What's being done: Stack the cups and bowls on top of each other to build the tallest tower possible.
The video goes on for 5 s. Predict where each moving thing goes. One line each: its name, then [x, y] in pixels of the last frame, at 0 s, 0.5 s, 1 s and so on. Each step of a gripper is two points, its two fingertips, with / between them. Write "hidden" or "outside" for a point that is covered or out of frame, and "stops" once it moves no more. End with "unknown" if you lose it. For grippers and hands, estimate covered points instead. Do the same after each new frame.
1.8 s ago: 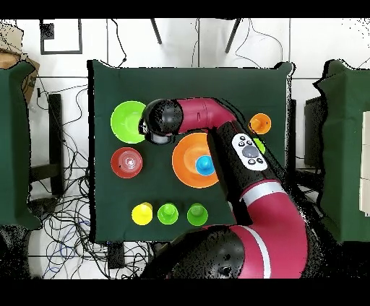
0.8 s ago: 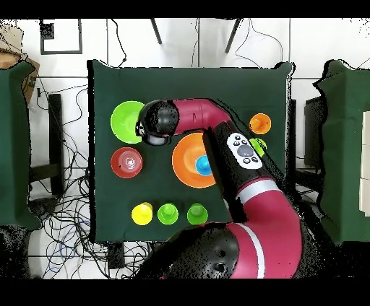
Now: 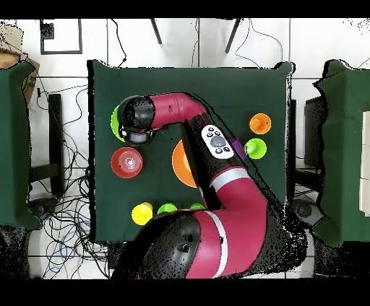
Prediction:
gripper: [132, 135]/[143, 135] [136, 134]/[147, 135] [141, 134]/[152, 135] [140, 135]/[151, 136] [140, 134]/[151, 134] [141, 134]/[152, 134] [141, 134]/[152, 134] [144, 134]/[155, 134] [144, 134]/[155, 134] [148, 133]/[159, 133] [149, 132]/[160, 132]

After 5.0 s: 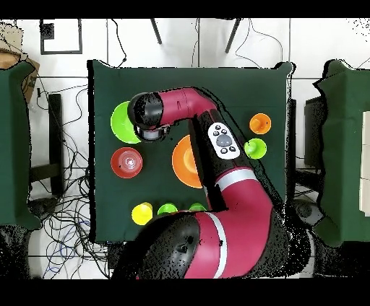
green bowl: [132, 122] [133, 122] [136, 122] [137, 124] [131, 130] [126, 132] [126, 131] [125, 131] [127, 127] [129, 124] [136, 122]
gripper: [149, 132]/[160, 132] [149, 134]/[160, 134] [148, 134]/[159, 135] [146, 137]/[156, 138] [144, 138]/[154, 139] [147, 133]/[148, 133] [147, 132]/[147, 133] [145, 135]/[145, 135] [146, 133]/[146, 133] [147, 129]/[147, 129] [153, 128]/[153, 128]

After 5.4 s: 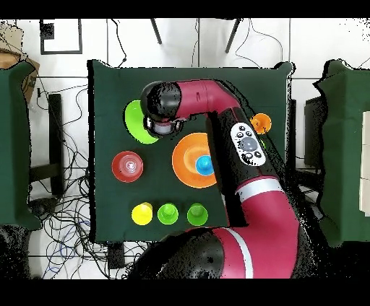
green bowl: [143, 122] [139, 123] [128, 129] [132, 135] [132, 140] [126, 143] [125, 147] [133, 149] [139, 150] stops
gripper: [164, 129]/[164, 129] [161, 131]/[161, 131] [152, 137]/[152, 137] [155, 146]/[155, 146] [155, 149]/[155, 149] [149, 152]/[149, 152] [147, 155]/[147, 155] [157, 159]/[157, 159] [162, 159]/[162, 159] stops

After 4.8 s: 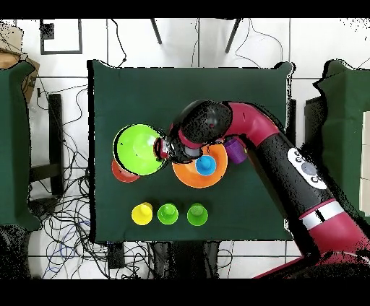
green bowl: [139, 150] [140, 151] [143, 153] [148, 155] [149, 162] [151, 166] [152, 165] [154, 159] [160, 151] [168, 144] [175, 141]
gripper: [162, 159]/[162, 159] [163, 159]/[163, 159] [165, 162]/[165, 162] [168, 164]/[168, 164] [169, 169]/[169, 169] [172, 173]/[172, 173] [175, 173]/[175, 173] [178, 166]/[178, 166] [185, 157]/[185, 157] [192, 152]/[192, 152] [198, 147]/[198, 147]

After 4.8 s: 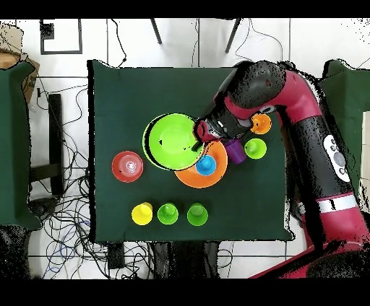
green bowl: [173, 141] [179, 139] [183, 136] [185, 137] [189, 137] [194, 137] [199, 137] [201, 137] [201, 137] [203, 136] [207, 138]
gripper: [197, 149]/[197, 149] [201, 146]/[201, 146] [205, 143]/[205, 143] [207, 143]/[207, 143] [211, 143]/[211, 143] [217, 141]/[217, 141] [223, 141]/[223, 141] [225, 141]/[225, 141] [225, 141]/[225, 141] [226, 140]/[226, 140] [231, 140]/[231, 140]

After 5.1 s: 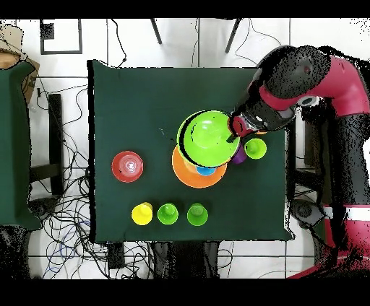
green bowl: [208, 139] [214, 144] [218, 147] [217, 147] [215, 148] [212, 148] [212, 147] [212, 149] [213, 154] [213, 159] [213, 161]
gripper: [231, 140]/[231, 140] [238, 144]/[238, 144] [239, 146]/[239, 146] [240, 146]/[240, 146] [238, 146]/[238, 146] [235, 146]/[235, 146] [236, 145]/[236, 145] [236, 146]/[236, 146] [237, 151]/[237, 151] [238, 157]/[238, 157] [237, 159]/[237, 159]

